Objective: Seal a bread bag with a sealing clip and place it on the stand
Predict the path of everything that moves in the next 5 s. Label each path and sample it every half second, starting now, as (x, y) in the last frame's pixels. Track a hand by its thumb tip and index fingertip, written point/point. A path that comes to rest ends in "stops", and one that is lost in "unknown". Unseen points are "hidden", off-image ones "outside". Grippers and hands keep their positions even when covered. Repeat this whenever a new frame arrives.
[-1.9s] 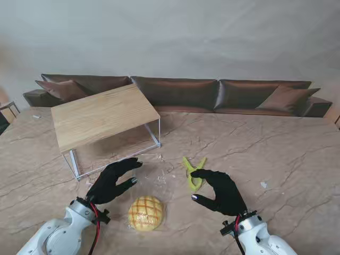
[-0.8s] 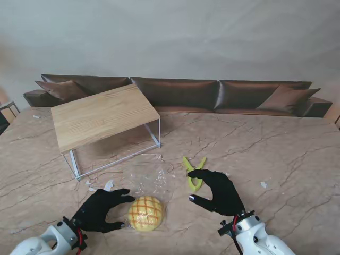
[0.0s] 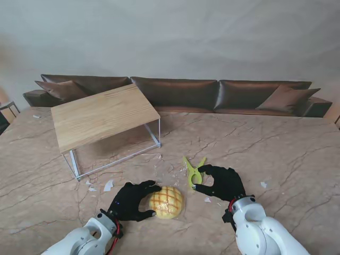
bread in clear plastic bag: (169, 190) (170, 189) (170, 189) (170, 189) (170, 185) (170, 184) (169, 185) (168, 185) (167, 184) stops
left hand: (155, 214)/(161, 188) (159, 211)/(163, 186) (159, 211)/(163, 186) (160, 210)/(163, 186) (155, 205)/(155, 181) (146, 185)/(141, 164) (154, 174)/(152, 157) (158, 167)/(157, 158) (158, 165)/(156, 157) (155, 166)/(157, 157) (143, 159)/(148, 150)
right hand: (193, 186)/(199, 169) (187, 173)/(195, 161) (182, 166)/(191, 157) (180, 163)/(185, 156) (184, 158)/(183, 153) (182, 154)/(181, 150) (178, 155)/(177, 151) (177, 154)/(175, 145) (175, 161)/(171, 149) (175, 165)/(168, 157) (177, 169)/(169, 165)

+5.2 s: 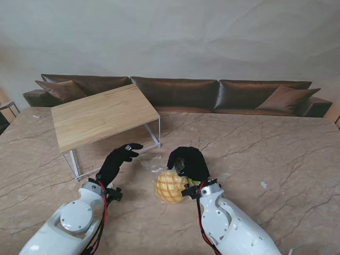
lime green sealing clip: (193, 174) (193, 174) (193, 174) (193, 174) (193, 174) (193, 174) (193, 174) (193, 175) (196, 176) (208, 177) (212, 178)
left hand: (138, 155)/(142, 147) (156, 175)/(159, 158) (155, 171)/(156, 163) (154, 172)/(156, 164) (155, 174)/(157, 168) (152, 174)/(154, 166) (150, 174)/(152, 166) stops
right hand: (177, 171)/(169, 167) (176, 174)/(166, 169) (178, 169)/(166, 168) (178, 179)/(169, 164) (175, 171)/(171, 165) (187, 170)/(176, 159) (205, 174)/(187, 158) (207, 176)/(193, 161) (208, 176)/(202, 168) (221, 185)/(217, 173) (223, 192)/(223, 173)

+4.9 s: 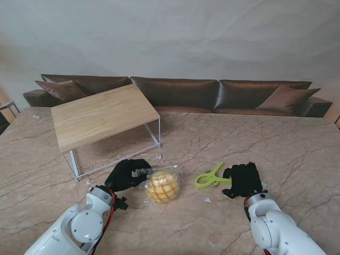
lime green sealing clip: (212, 178) (212, 178) (212, 178) (210, 177) (208, 174) (208, 172) (207, 168) (203, 167) (201, 173) stops
right hand: (223, 192)/(224, 175) (221, 191)/(216, 167) (216, 191)/(206, 168) (215, 190)/(205, 170) (214, 181)/(203, 167) (209, 179)/(203, 166) (207, 176)/(205, 163) (206, 174)/(201, 161) (205, 180)/(202, 166) stops

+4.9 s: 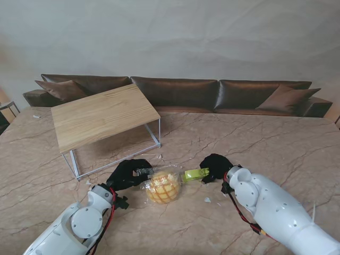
bread in clear plastic bag: (162, 184) (164, 184) (166, 184) (166, 183) (167, 183) (167, 183) (166, 184) (164, 182) (156, 166) (142, 137) (124, 110)
lime green sealing clip: (199, 174) (209, 177) (209, 159) (195, 161) (184, 164) (182, 167) (182, 166) (184, 162) (177, 142) (162, 109) (142, 85)
left hand: (149, 176)/(152, 168) (151, 175)/(154, 167) (155, 174)/(158, 166) (157, 173)/(160, 165) (158, 173)/(161, 164) (159, 173)/(162, 164) (159, 173)/(163, 165) (158, 171)/(162, 163) (150, 154)/(153, 145) (134, 124)/(138, 114) (114, 95)/(116, 85)
right hand: (203, 181)/(201, 166) (215, 184)/(214, 169) (217, 166)/(215, 149) (206, 166)/(200, 148) (197, 168)/(187, 148) (195, 171)/(182, 149) (192, 174)/(177, 150) (197, 175)/(186, 145) (211, 175)/(207, 142) (217, 175)/(215, 145) (215, 176)/(212, 148)

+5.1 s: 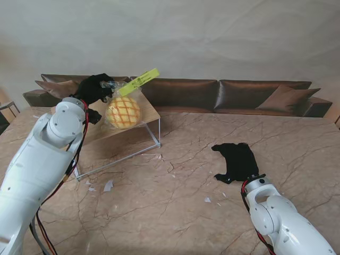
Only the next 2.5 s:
lime green sealing clip: (139, 82) (129, 89) stops
left hand: (112, 91)/(113, 81) (107, 96)/(108, 88) (110, 91)/(106, 73) (136, 147)/(136, 124) (148, 172)/(149, 149) (150, 176)/(150, 154)
right hand: (215, 176)/(212, 148) (212, 175)/(208, 147) (210, 171)/(210, 144) (208, 174)/(211, 144) (203, 181)/(205, 154) (200, 185)/(201, 159)

